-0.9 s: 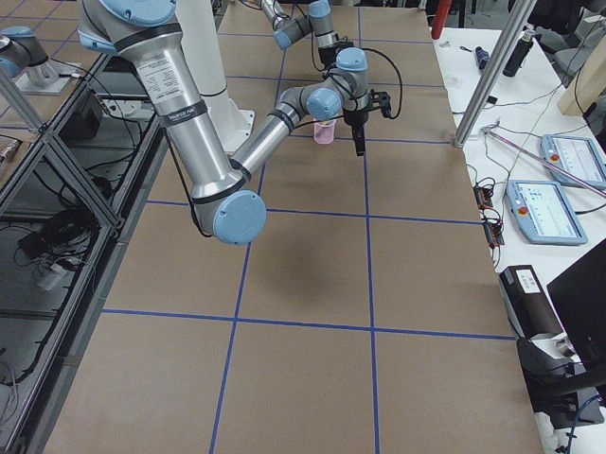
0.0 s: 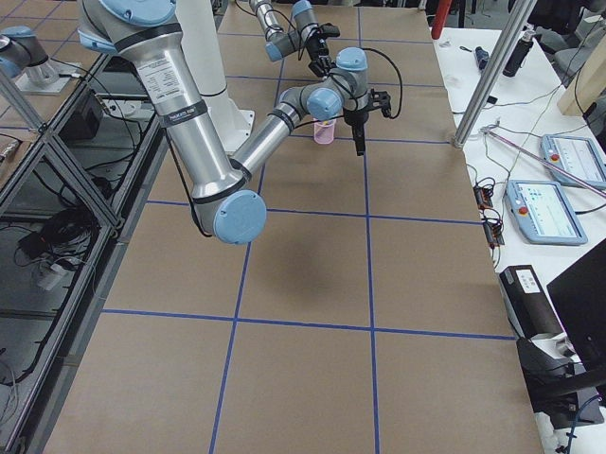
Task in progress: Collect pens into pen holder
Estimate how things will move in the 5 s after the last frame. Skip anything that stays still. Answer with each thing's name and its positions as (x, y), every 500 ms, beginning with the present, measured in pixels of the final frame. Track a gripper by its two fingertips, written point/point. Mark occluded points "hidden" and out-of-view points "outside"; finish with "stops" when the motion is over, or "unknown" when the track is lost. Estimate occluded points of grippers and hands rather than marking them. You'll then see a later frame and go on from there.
robot's left gripper: (334, 88)/(330, 88) (337, 97)/(334, 97) (335, 102)/(331, 103) (337, 102)/(328, 103) (340, 100)/(323, 102) (340, 101)/(324, 105) (346, 81)/(333, 87) (351, 43)/(339, 49) (350, 9)/(341, 15) outside outside
robot's right gripper: (356, 136)/(360, 155) (356, 136)/(360, 155) (356, 136)/(360, 155) (356, 136)/(360, 155) (357, 137)/(361, 155) (361, 149)/(367, 168) (357, 189)/(368, 210) (336, 251)/(348, 277) (316, 292)/(324, 324) (316, 289)/(320, 323) (313, 294)/(316, 328)

